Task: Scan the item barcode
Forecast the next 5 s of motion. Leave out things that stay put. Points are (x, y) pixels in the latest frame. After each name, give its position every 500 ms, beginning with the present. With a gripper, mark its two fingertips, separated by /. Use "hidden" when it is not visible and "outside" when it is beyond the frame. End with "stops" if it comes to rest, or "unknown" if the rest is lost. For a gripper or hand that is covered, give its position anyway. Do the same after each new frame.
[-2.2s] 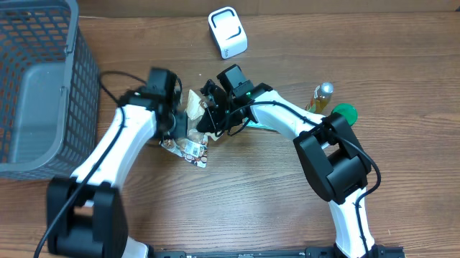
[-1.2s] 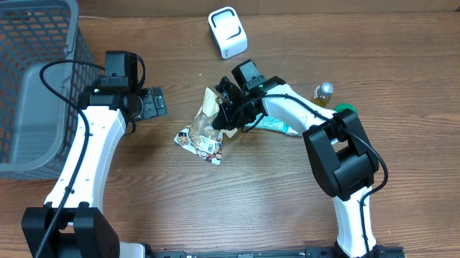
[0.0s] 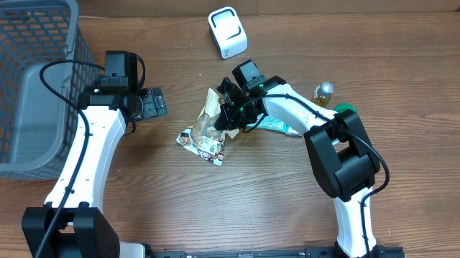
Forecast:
beige snack pouch: (208, 129) (208, 130) (208, 130) (208, 130) (209, 121) (214, 75) (218, 30) hidden (219, 10) (216, 11) (213, 14)
robot's right gripper: (219, 126)/(219, 126) (219, 127)/(219, 127) (219, 127)/(220, 127) (219, 127)/(220, 127) (220, 128)/(220, 128) (214, 90)/(214, 90) (235, 31)/(235, 31) outside (226, 6)/(226, 6) (225, 14)/(225, 14) (220, 26)/(220, 26)

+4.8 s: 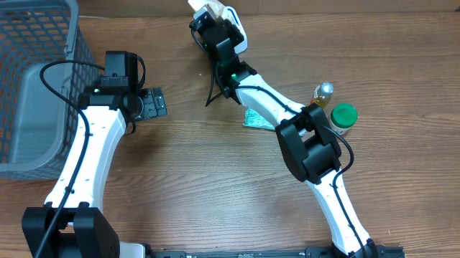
beige snack pouch: (213, 14) (213, 16) (219, 28) (228, 81) (238, 115) (244, 121) stops
robot's right gripper: (222, 22)/(222, 22) (219, 25)/(219, 25) (228, 28)/(228, 28) (231, 94)/(232, 94) (238, 112)/(249, 111) (241, 106)/(275, 103) stops

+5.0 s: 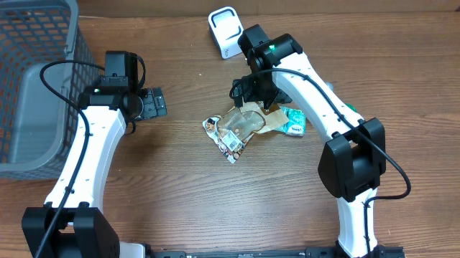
robot's left gripper: (122, 113)/(158, 105) (122, 113)/(158, 105) (124, 120)/(159, 112) (130, 162)/(163, 154) (141, 160)/(171, 154) (141, 166)/(171, 160) (139, 176)/(170, 170) (131, 162)/(165, 158) (124, 153)/(160, 150) stops

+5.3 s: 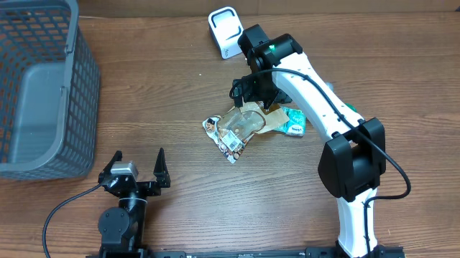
robot's right gripper: (242, 104)/(275, 101) (242, 104)/(275, 101) (242, 104)/(275, 101) (242, 104)/(275, 101) (242, 104)/(275, 101) (242, 104)/(275, 101) (242, 104)/(275, 101) (243, 88)/(280, 85) (257, 75)/(299, 71) (290, 98)/(336, 94) (298, 115)/(343, 114)

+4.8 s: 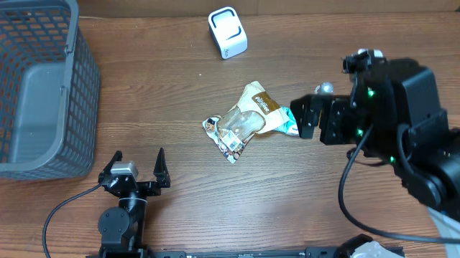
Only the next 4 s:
robot's right gripper: (297, 108)/(343, 106) (307, 129)/(347, 130) (326, 154)/(362, 161) (325, 153)/(360, 156) (333, 143)/(371, 141) (323, 146)/(361, 137) (319, 149)/(357, 140) stops

